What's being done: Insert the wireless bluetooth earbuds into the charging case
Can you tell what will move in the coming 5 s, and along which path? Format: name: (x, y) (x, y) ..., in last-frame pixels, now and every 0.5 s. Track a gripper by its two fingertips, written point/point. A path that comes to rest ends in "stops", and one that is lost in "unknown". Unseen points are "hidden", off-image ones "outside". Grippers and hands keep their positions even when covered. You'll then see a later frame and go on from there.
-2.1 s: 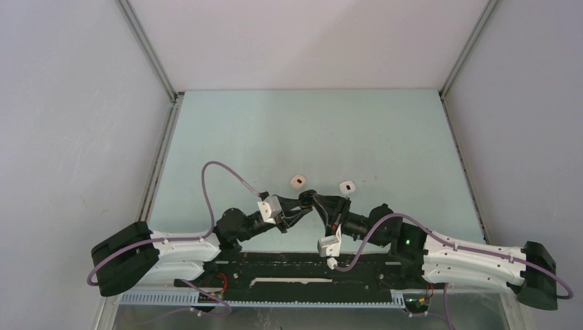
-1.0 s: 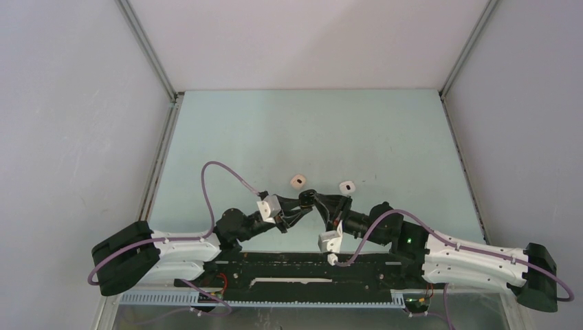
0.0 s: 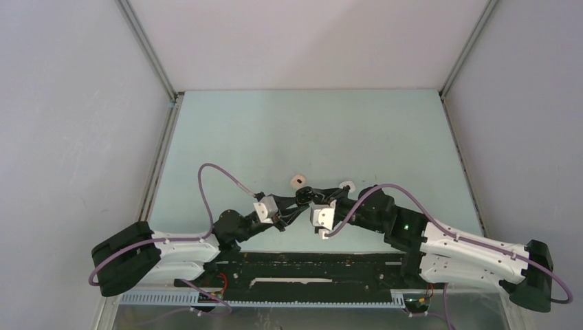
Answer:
black earbud: hidden hidden hidden (385, 229) hidden hidden hidden hidden hidden hidden (321, 183)
robot's left gripper: (307, 200)/(309, 204) (309, 205)/(311, 209) (308, 201)/(310, 205) (307, 199)/(309, 204) (307, 200)/(310, 205) (307, 200)/(310, 204) (307, 200)/(309, 204) (307, 200)/(309, 205) (308, 201)/(310, 205) (308, 199)/(311, 203) (297, 193)/(299, 196)
robot's right gripper: (311, 195)/(311, 191) (309, 204)/(310, 187) (318, 202)/(321, 177) (375, 198)/(377, 190) (386, 226)/(383, 216) (383, 230)/(381, 224) (383, 230)/(381, 224) (384, 229)/(382, 225) (374, 224)/(373, 220) (343, 188)/(344, 183) (315, 187)/(317, 182)

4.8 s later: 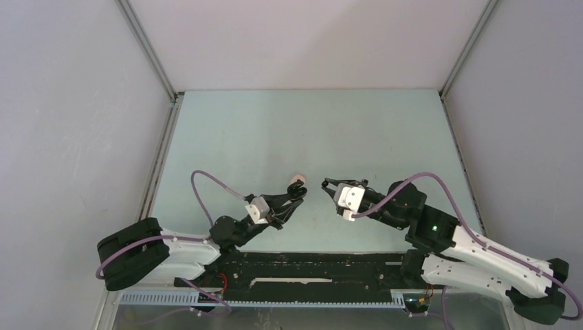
black earbud: (324, 183) (313, 183) (306, 184) (302, 186) (301, 186) (300, 186) (299, 189) stops
robot's right gripper: (322, 185)/(324, 180) (308, 184)/(311, 180) (303, 185)/(306, 180) (300, 187)/(302, 183) (298, 189)/(300, 185) (298, 190)/(300, 185) (297, 194)/(298, 190) (299, 192)/(300, 188) (302, 191)/(303, 186) (300, 194)/(302, 189) (302, 205)/(307, 179)

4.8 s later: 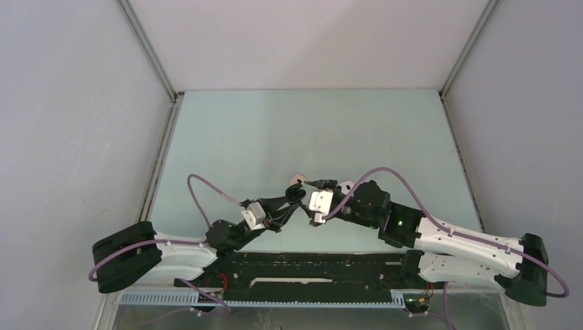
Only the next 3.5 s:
black charging case: (295, 192) (297, 195) (309, 209) (312, 213) (324, 208) (326, 204) (324, 201) (322, 198)
robot's left gripper: (298, 196)/(301, 200) (299, 198)/(302, 202) (313, 211)/(315, 216) (319, 213)/(321, 218) (326, 211)/(327, 215) (337, 190)/(340, 192) (331, 205)/(334, 205) (305, 199)/(317, 201)
robot's right gripper: (299, 203)/(304, 183) (316, 212)/(318, 178) (324, 228)/(320, 196) (328, 234)/(321, 204) (372, 182)/(390, 159) (379, 177)/(400, 173) (380, 164)/(402, 157) (380, 164)/(403, 157)

